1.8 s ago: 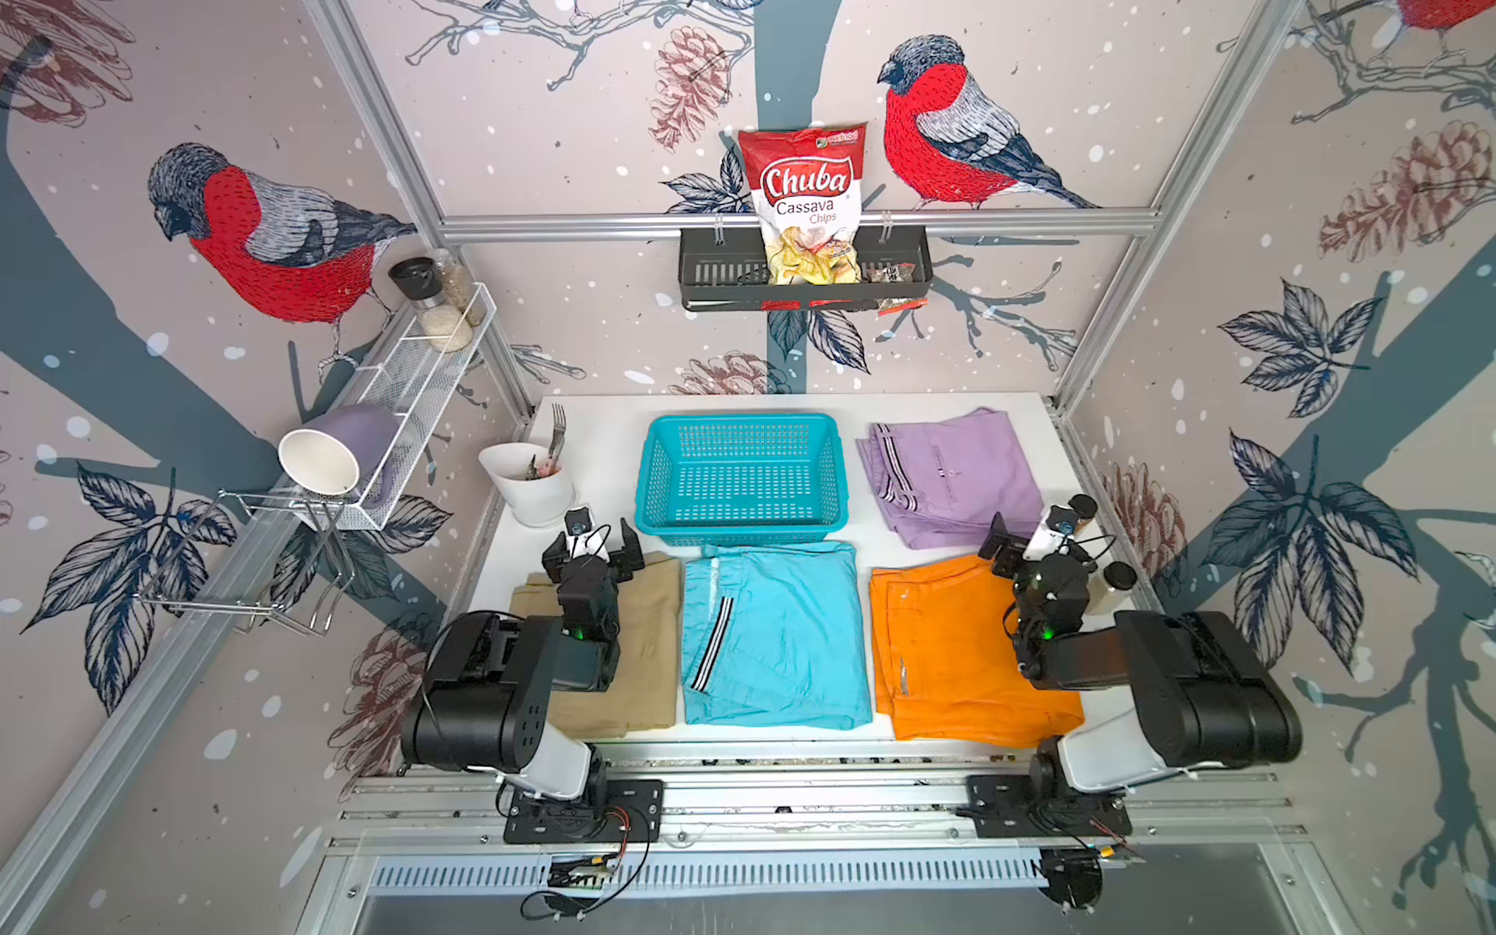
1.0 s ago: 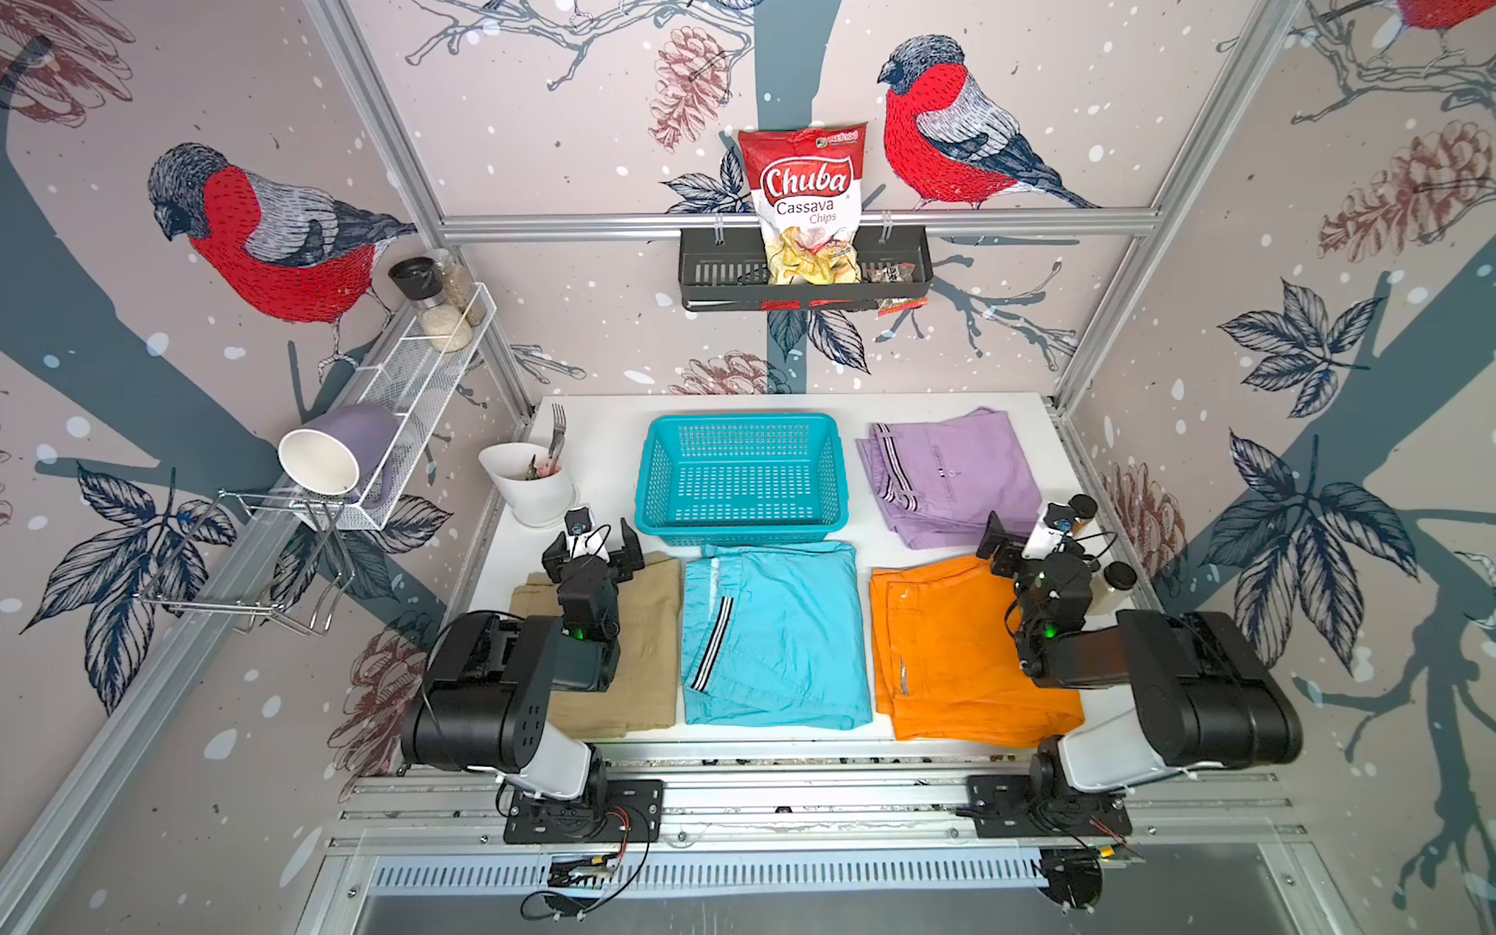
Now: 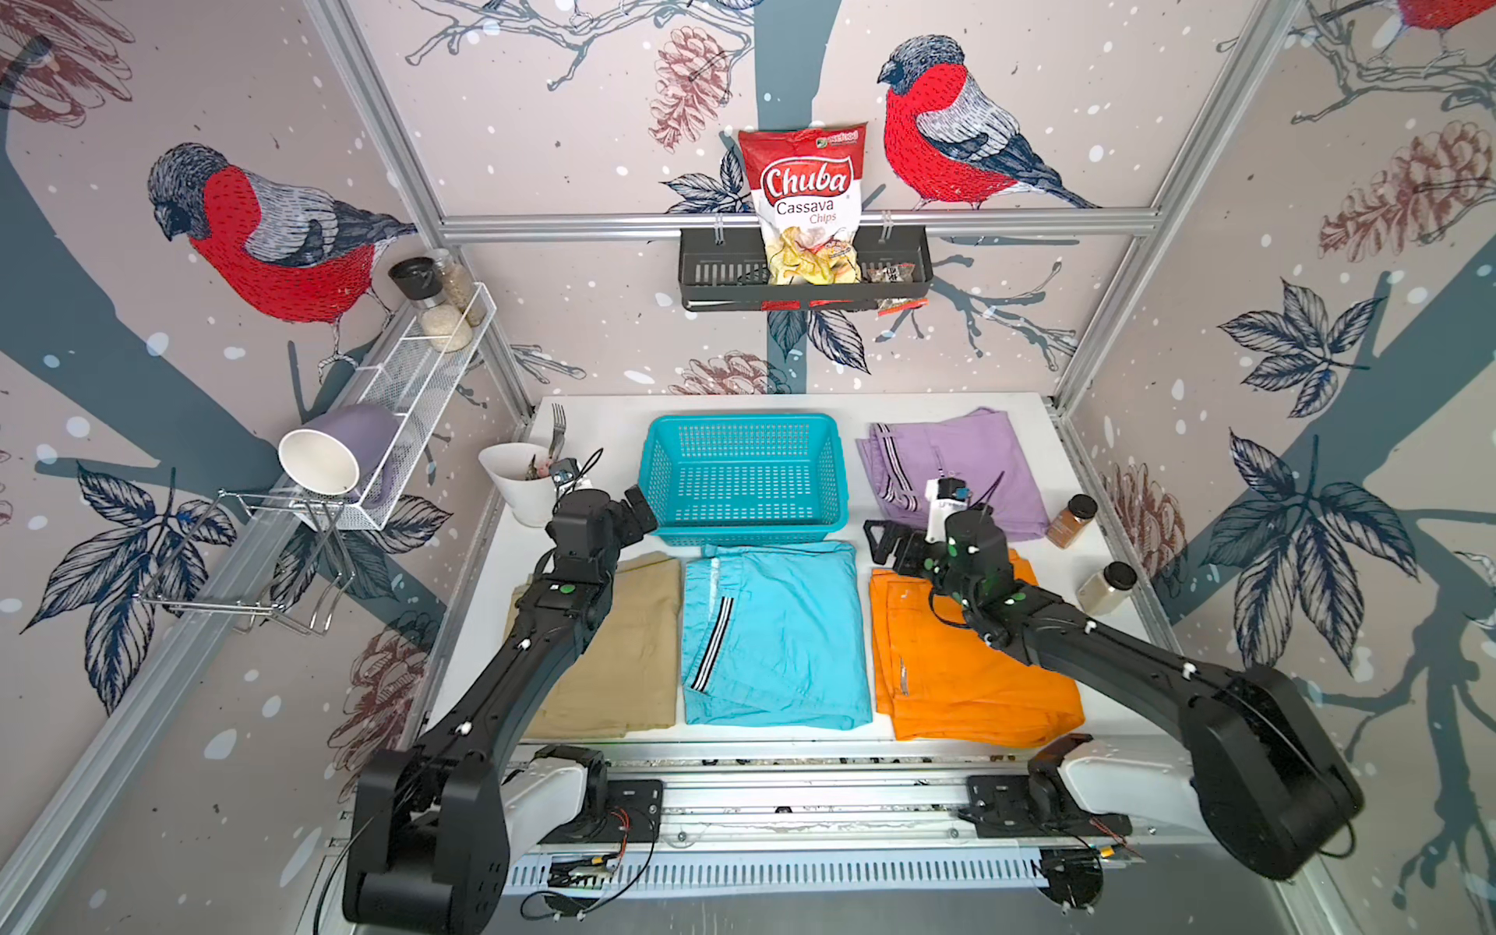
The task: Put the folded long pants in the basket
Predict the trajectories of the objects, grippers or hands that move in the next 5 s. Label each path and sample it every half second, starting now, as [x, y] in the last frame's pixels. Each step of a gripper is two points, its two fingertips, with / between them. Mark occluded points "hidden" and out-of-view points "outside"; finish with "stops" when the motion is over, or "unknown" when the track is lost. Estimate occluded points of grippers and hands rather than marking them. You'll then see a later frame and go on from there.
turquoise folded pants: [776, 633] [776, 633] [776, 633] [783, 633] [811, 629] [812, 628] [813, 627] [808, 603] [792, 534] [776, 465] [756, 442]
robot's left gripper: [582, 512]/[636, 489] [625, 538]/[669, 513] [632, 543]/[675, 520] [636, 547]/[678, 523] [693, 594]/[735, 576] [720, 625]/[763, 608] [750, 621]/[752, 620] [754, 601]/[759, 600] [744, 528]/[749, 525] [713, 457]/[718, 454] [691, 428]/[696, 425]
robot's right gripper: [868, 522]/[913, 531] [814, 596]/[852, 598] [829, 595]/[873, 602] [810, 599]/[840, 599] [872, 593]/[877, 594] [872, 593]/[878, 594] [870, 592]/[875, 593] [852, 581]/[858, 581] [854, 487]/[859, 488] [835, 427]/[840, 429] [800, 398]/[805, 399]

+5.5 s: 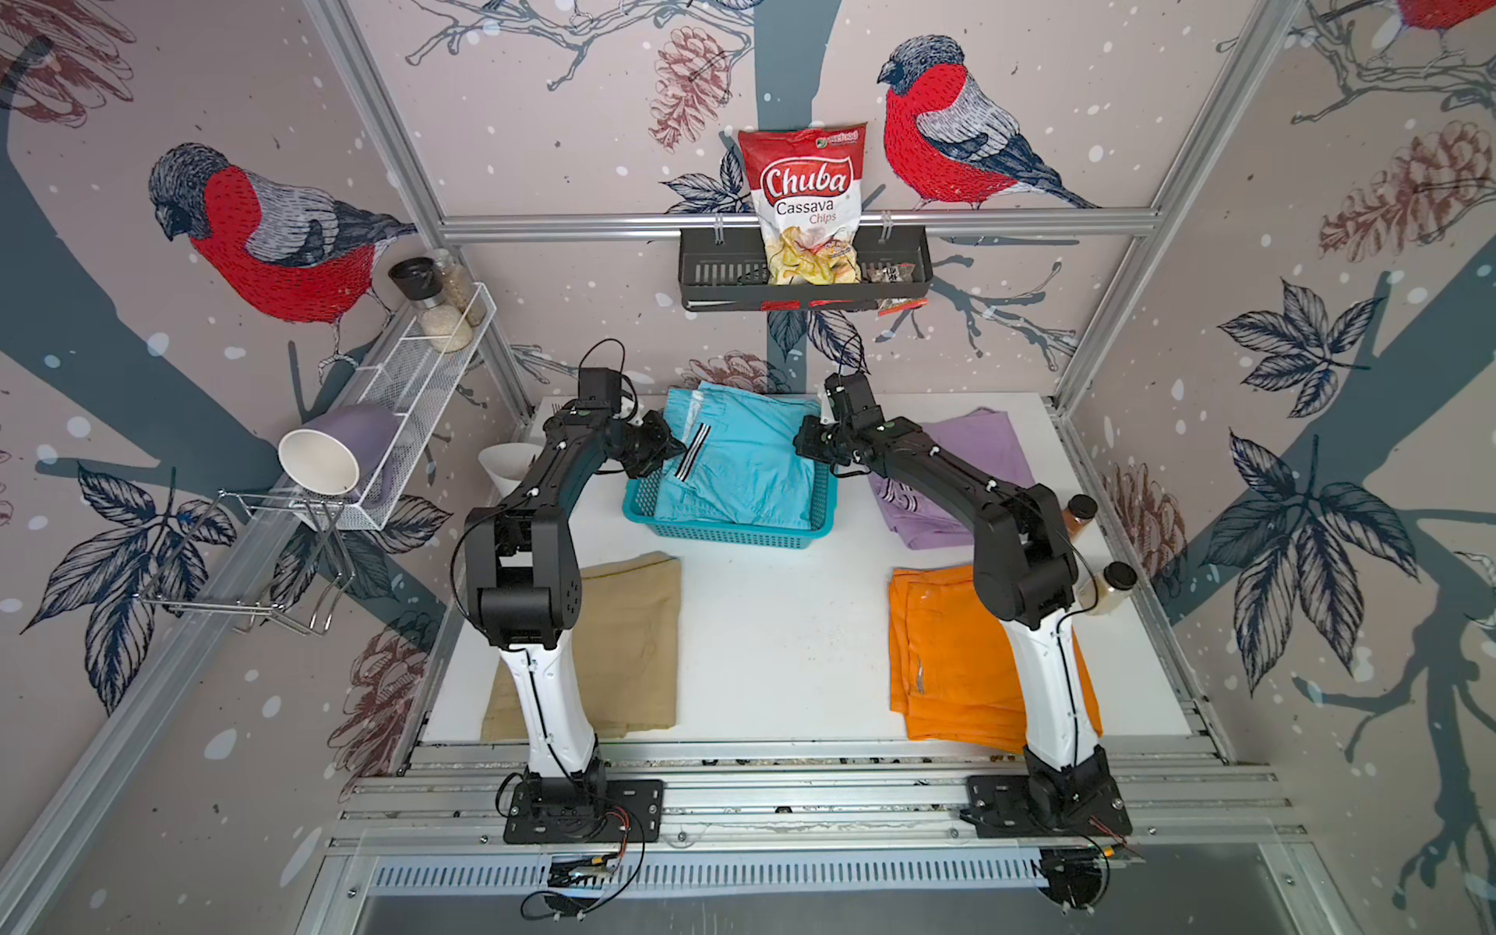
turquoise folded pants: [739, 458] [735, 471] [753, 472] [759, 469] [761, 474] stops
khaki folded pants: [589, 647] [589, 647] [589, 647] [589, 647] [589, 647] [589, 647] [589, 647] [589, 647] [591, 650] [654, 656] [763, 654]
teal plastic basket: [729, 479] [727, 485] [741, 477] [751, 477] [754, 480] stops
robot's left gripper: [680, 451]/[683, 447] [680, 461]/[684, 457] [693, 484]/[697, 481] [700, 473]/[704, 469] [699, 490]/[703, 486] [703, 483]/[716, 471] [658, 452]/[698, 422] [624, 542]/[674, 518] [615, 552]/[666, 534] [612, 552]/[663, 534] [655, 597]/[695, 575]
robot's right gripper: [794, 439]/[799, 440] [785, 465]/[790, 466] [806, 452]/[811, 453] [814, 453]/[819, 454] [816, 474]/[822, 475] [802, 459]/[828, 464] [790, 394]/[836, 400] [708, 601]/[756, 582] [650, 639]/[688, 627] [714, 644]/[719, 643] [844, 635]/[848, 635]

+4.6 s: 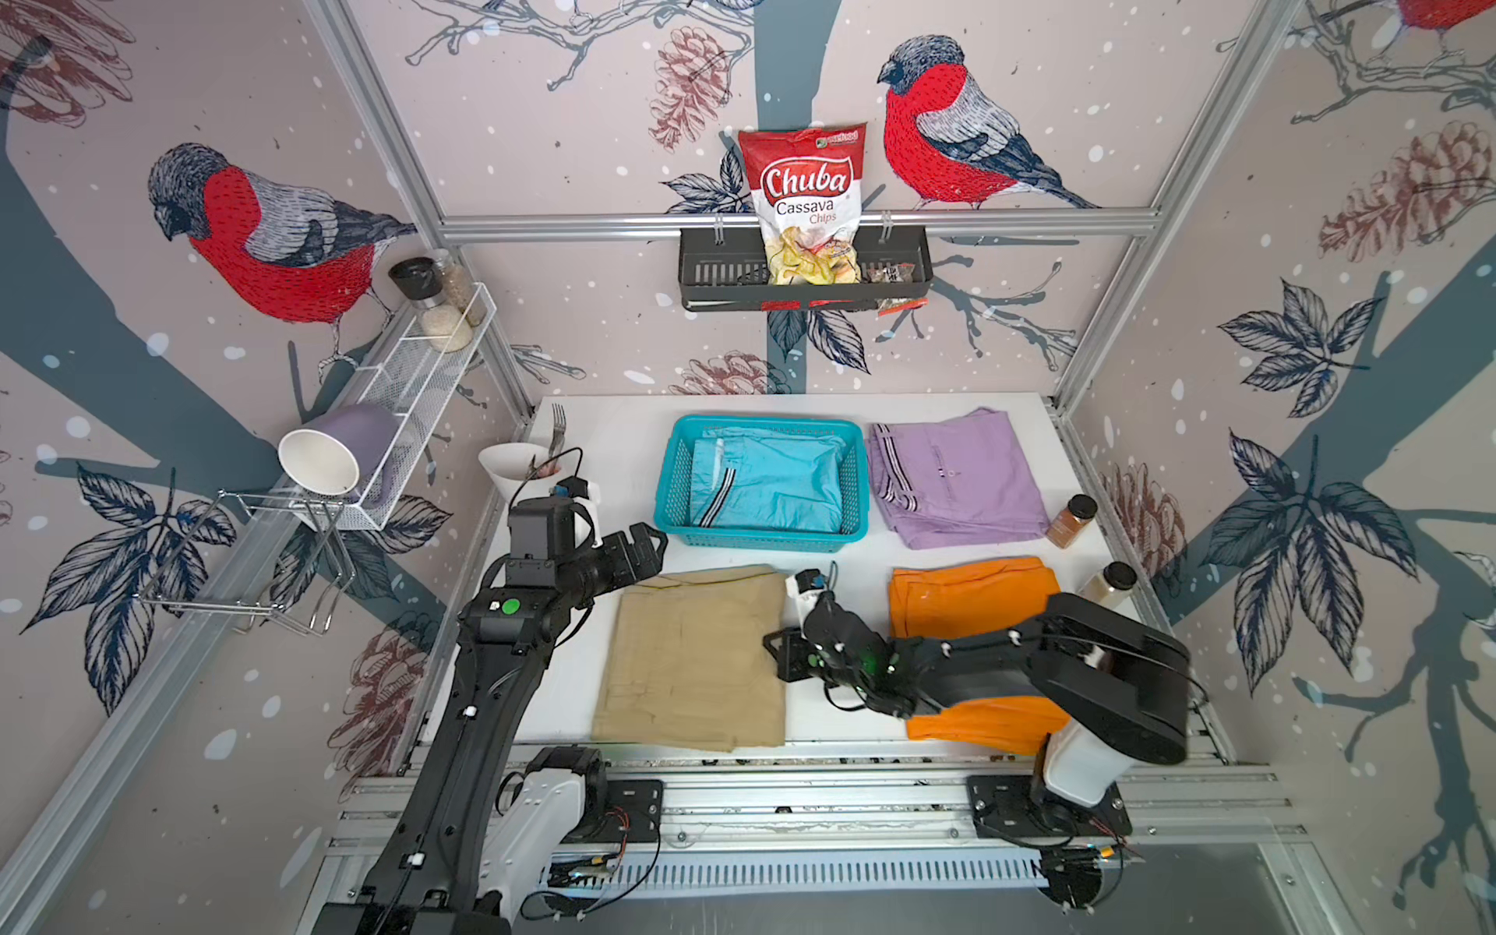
khaki folded pants: [694, 659] [788, 652] [791, 650] [788, 647] [776, 631] [781, 533] [772, 488] [762, 464] [764, 472] stops
robot's left gripper: [615, 556]/[666, 538] [664, 613]/[702, 590] [684, 651]/[719, 627] [722, 637]/[726, 634] [713, 598]/[719, 595] [715, 516]/[722, 513] [705, 455]/[711, 450] [705, 463]/[711, 458] [699, 455]/[704, 449] [710, 483]/[716, 478] [712, 473]/[718, 468]
robot's right gripper: [763, 642]/[767, 641] [855, 638]/[860, 638] [865, 645]/[869, 645] [850, 638]/[854, 638] [843, 617]/[847, 617] [852, 504]/[857, 504] [836, 437]/[840, 438] [823, 450]/[828, 451] [823, 436]/[828, 436] [829, 465]/[833, 466] [826, 459]/[830, 460]

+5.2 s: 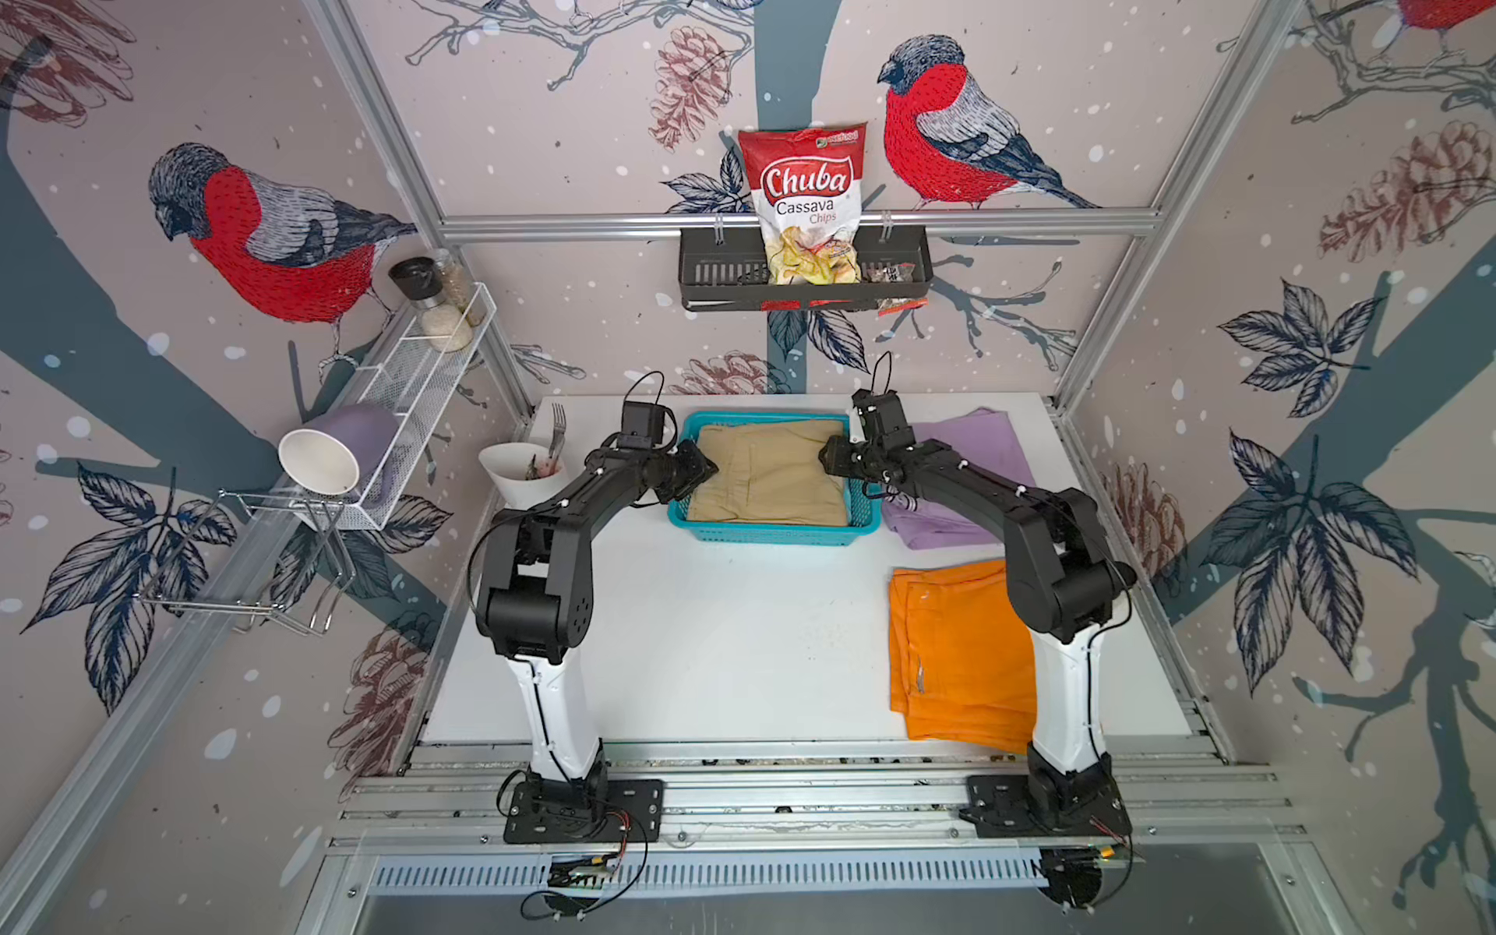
orange folded pants: [989, 652] [989, 652] [989, 652] [993, 652] [956, 657] [867, 654] [801, 640] [795, 640] [785, 607] [787, 502] [786, 448]
robot's left gripper: [701, 479]/[715, 468] [722, 488]/[756, 469] [832, 638]/[882, 634] [911, 643]/[956, 641] [917, 653]/[926, 652] [778, 628]/[788, 626] [734, 631]/[744, 629] [732, 632]/[741, 629] [724, 612]/[734, 610] [718, 485]/[727, 480] [730, 427]/[738, 421]
robot's right gripper: [820, 454]/[841, 457] [848, 403]/[894, 407] [947, 476]/[998, 493] [957, 471]/[1005, 489] [963, 472]/[1011, 491] [937, 524]/[979, 546] [876, 583]/[908, 599] [850, 602]/[856, 603] [827, 589]/[834, 589] [853, 450]/[860, 451] [859, 407]/[865, 410]

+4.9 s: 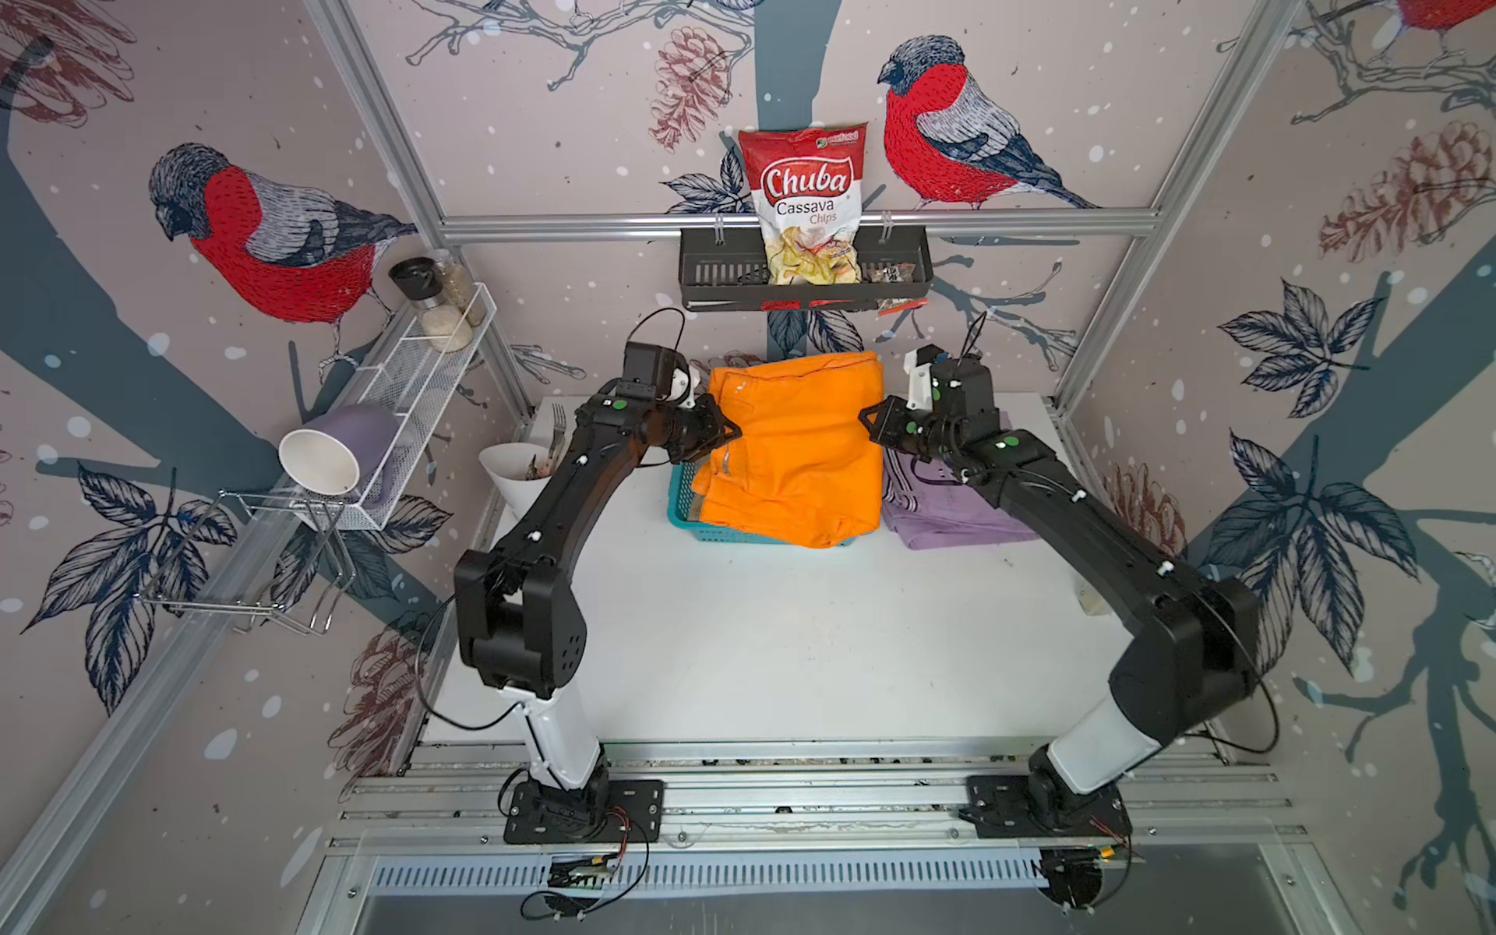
orange folded pants: [790, 449] [779, 449] [776, 457] [774, 460] [769, 471] [769, 470] [769, 469] [769, 468] [769, 467] [773, 457] [777, 445]
purple folded pants: [956, 477] [956, 477] [956, 477] [956, 477] [956, 477] [956, 477] [956, 477] [956, 477] [956, 477] [952, 496] [948, 516]
robot's left gripper: [729, 435]/[736, 430] [719, 440]/[727, 435] [718, 456]/[727, 452] [717, 458]/[725, 454] [716, 466]/[723, 461] [715, 471]/[722, 466] [677, 442]/[711, 418] [705, 537]/[741, 515] [748, 614]/[782, 593] [791, 585]/[822, 566] [798, 575]/[829, 556]
robot's right gripper: [862, 412]/[868, 414] [839, 417]/[844, 419] [836, 436]/[842, 438] [836, 440]/[841, 442] [834, 461]/[840, 463] [832, 465]/[838, 467] [870, 442]/[912, 453] [978, 525]/[1001, 566] [955, 527]/[971, 570] [955, 522]/[960, 534] [946, 551]/[947, 553]

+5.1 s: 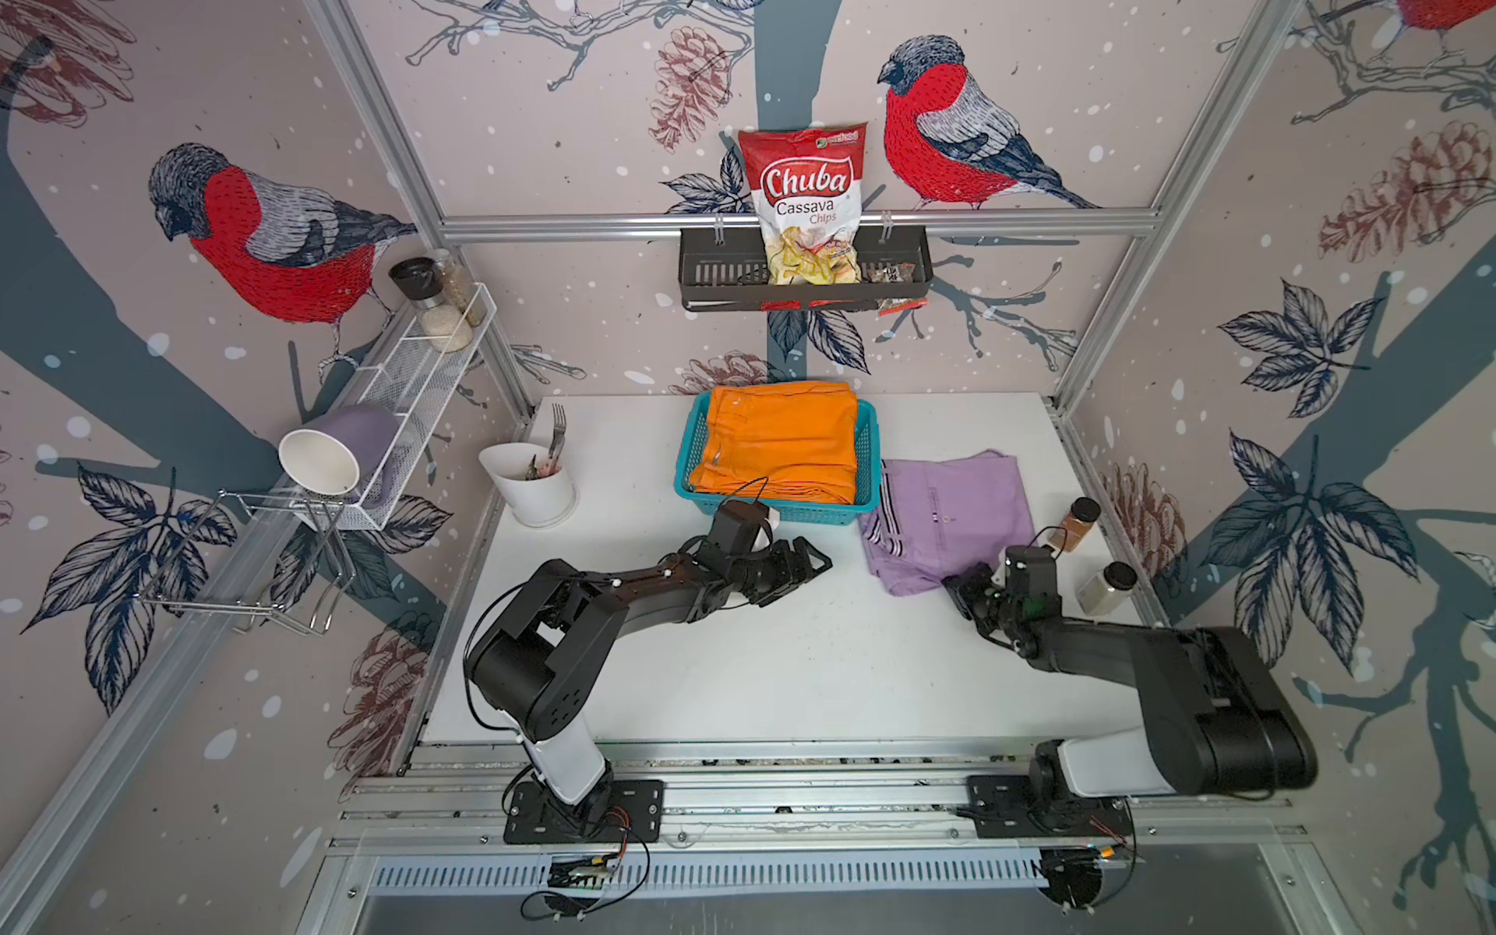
purple folded pants: [947, 521] [941, 567] [935, 580] [932, 589] [920, 606] [860, 623] [826, 619] [812, 616] [804, 528] [799, 437] [785, 430]
robot's left gripper: [799, 583]/[831, 564] [809, 603]/[842, 585] [825, 593]/[858, 575] [853, 588]/[888, 570] [855, 591]/[860, 588] [784, 606]/[789, 603] [759, 612]/[764, 609] [754, 608]/[760, 605] [736, 519]/[741, 516] [730, 423]/[735, 419] [722, 419]/[726, 415]
robot's right gripper: [944, 580]/[945, 582] [929, 634]/[930, 636] [924, 635]/[925, 637] [921, 641]/[923, 643] [913, 630]/[934, 648] [912, 617]/[942, 637] [893, 594]/[922, 613] [885, 598]/[888, 599] [883, 502]/[885, 502] [880, 417]/[883, 418] [853, 404]/[856, 406]

